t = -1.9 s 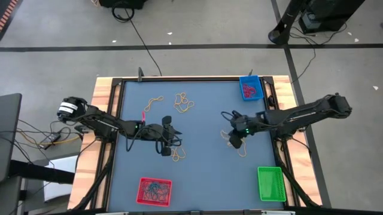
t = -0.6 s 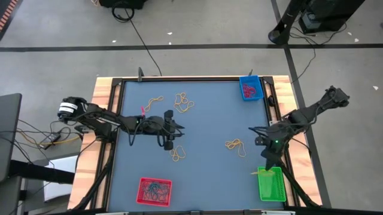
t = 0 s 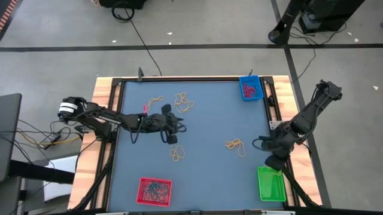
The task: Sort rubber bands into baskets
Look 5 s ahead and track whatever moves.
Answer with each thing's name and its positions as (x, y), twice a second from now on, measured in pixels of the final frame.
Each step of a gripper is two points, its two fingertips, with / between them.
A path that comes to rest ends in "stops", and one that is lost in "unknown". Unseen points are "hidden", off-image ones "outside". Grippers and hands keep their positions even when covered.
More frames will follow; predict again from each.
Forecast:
yellow rubber band: (153, 103) hidden (153, 103) (153, 103) (153, 103) (153, 103) (156, 105) (162, 108) (174, 121) (186, 132) (190, 134)
robot's left gripper: (184, 120)/(185, 125) (176, 112)/(177, 117) (160, 99)/(162, 103) (152, 102)/(154, 106) (151, 100)/(153, 101) (151, 96)/(153, 98) (152, 99)/(153, 100) (159, 105)/(159, 105) (174, 122)/(174, 122) (187, 126)/(187, 126) (191, 128)/(191, 128)
robot's right gripper: (276, 170)/(276, 170) (264, 166)/(266, 163) (231, 148)/(233, 143) (222, 136)/(225, 132) (217, 135)/(220, 132) (217, 136)/(220, 132) (216, 135)/(219, 132) (202, 130)/(204, 127) (193, 124)/(194, 120) (189, 132)/(190, 123) (191, 130)/(193, 123)

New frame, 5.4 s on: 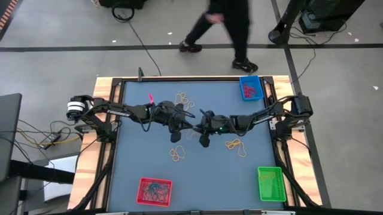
yellow rubber band: (193, 134) (213, 138) (227, 147) (247, 162) (259, 171) (262, 175) (264, 178) (265, 179) hidden (266, 180) (266, 180)
robot's left gripper: (192, 127)/(192, 127) (195, 123)/(195, 127) (195, 123)/(195, 127) (195, 126)/(195, 130) (195, 126)/(194, 131) (194, 126)/(194, 131) (192, 126)/(193, 130) (187, 128)/(187, 132) (178, 133)/(178, 137) (179, 141)/(179, 145) (179, 144)/(179, 148)
robot's right gripper: (193, 129)/(194, 127) (210, 129)/(210, 129) (230, 144)/(230, 144) (257, 164)/(257, 164) (273, 179)/(273, 179) (283, 188)/(284, 188) (278, 190)/(278, 189) (265, 182)/(267, 178) (238, 162)/(238, 156) (224, 134)/(226, 129) (217, 138)/(219, 133)

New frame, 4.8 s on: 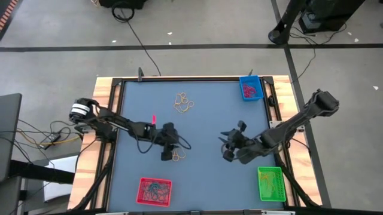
yellow rubber band: (177, 153) (177, 153) (180, 150) (190, 145) (191, 146) (194, 146) (226, 158) (249, 168) (258, 174) (266, 181) (267, 182)
robot's left gripper: (179, 142)/(179, 147) (179, 145)/(179, 147) (190, 143)/(190, 143) (197, 137)/(197, 137) (198, 140)/(198, 140) (198, 140)/(197, 142) (194, 129)/(194, 134) (195, 133)/(194, 138) (193, 132)/(192, 138) (192, 128)/(192, 133) (188, 123)/(189, 128)
robot's right gripper: (219, 138)/(221, 133) (215, 137)/(218, 132) (213, 139)/(215, 135) (199, 144)/(202, 138) (197, 143)/(199, 138) (200, 144)/(200, 143) (222, 142)/(222, 142) (262, 162)/(262, 162) (277, 176)/(277, 176) (276, 183)/(276, 182) (268, 175)/(270, 170)

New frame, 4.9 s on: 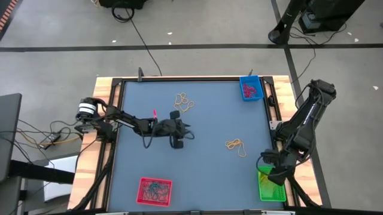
yellow rubber band: (184, 106) (184, 106) (184, 106) (184, 106) hidden hidden hidden hidden (208, 148) (223, 155) (257, 188)
robot's left gripper: (190, 126)/(191, 131) (180, 109)/(181, 114) (182, 105)/(183, 110) (183, 109)/(184, 113) (188, 113)/(188, 114) (199, 130)/(199, 131) (205, 139)/(205, 139) (206, 138)/(206, 139) (203, 130)/(202, 134) (200, 119)/(200, 123) (199, 117)/(199, 121)
robot's right gripper: (277, 179)/(279, 175) (245, 147)/(246, 141) (241, 151)/(243, 145) (239, 152)/(241, 146) (237, 150)/(239, 144) (222, 144)/(224, 138) (209, 143)/(210, 137) (208, 141)/(208, 139) (211, 142)/(211, 142) (227, 151)/(227, 151) (262, 180)/(262, 180)

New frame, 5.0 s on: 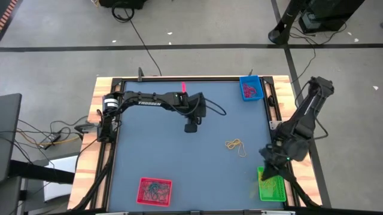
yellow rubber band: (257, 188) (264, 186) (270, 185) stops
yellow rubber band: hidden hidden hidden hidden hidden hidden hidden hidden hidden (211, 144) (233, 161)
robot's left gripper: (199, 117)/(199, 121) (195, 114)/(195, 118) (179, 108)/(180, 111) (178, 103)/(178, 107) (178, 103)/(178, 106) (177, 106)/(177, 106) (184, 109)/(184, 109) (199, 127)/(199, 127) (205, 136)/(205, 136) (207, 136)/(207, 136) (206, 125)/(205, 129)
robot's right gripper: (262, 180)/(262, 180) (272, 187)/(272, 187) (277, 183)/(279, 181) (260, 171)/(261, 168) (246, 155)/(247, 152) (241, 155)/(241, 152) (233, 149)/(234, 146) (220, 140)/(221, 137) (209, 139)/(210, 135) (209, 139)/(209, 138) (219, 150)/(219, 150)

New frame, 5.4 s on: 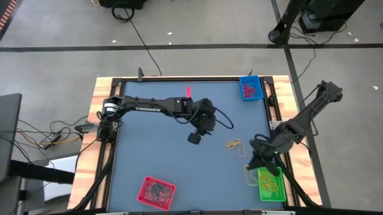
yellow rubber band: (250, 176) (262, 185) (268, 184) stops
robot's left gripper: (212, 130)/(210, 134) (211, 134)/(209, 137) (213, 134)/(212, 138) (215, 133)/(214, 137) (216, 136)/(214, 140) (223, 140)/(221, 144) (224, 143)/(223, 147) (221, 139)/(220, 142) (211, 135)/(210, 137) (190, 125)/(190, 127) (179, 115)/(179, 117)
robot's right gripper: (247, 170)/(247, 169) (271, 187)/(271, 187) (283, 185)/(283, 185) (276, 179)/(277, 177) (280, 185)/(283, 181) (273, 182)/(276, 179) (265, 179)/(267, 176) (240, 149)/(243, 146) (242, 145)/(244, 142) (242, 145)/(242, 145) (253, 144)/(253, 144)

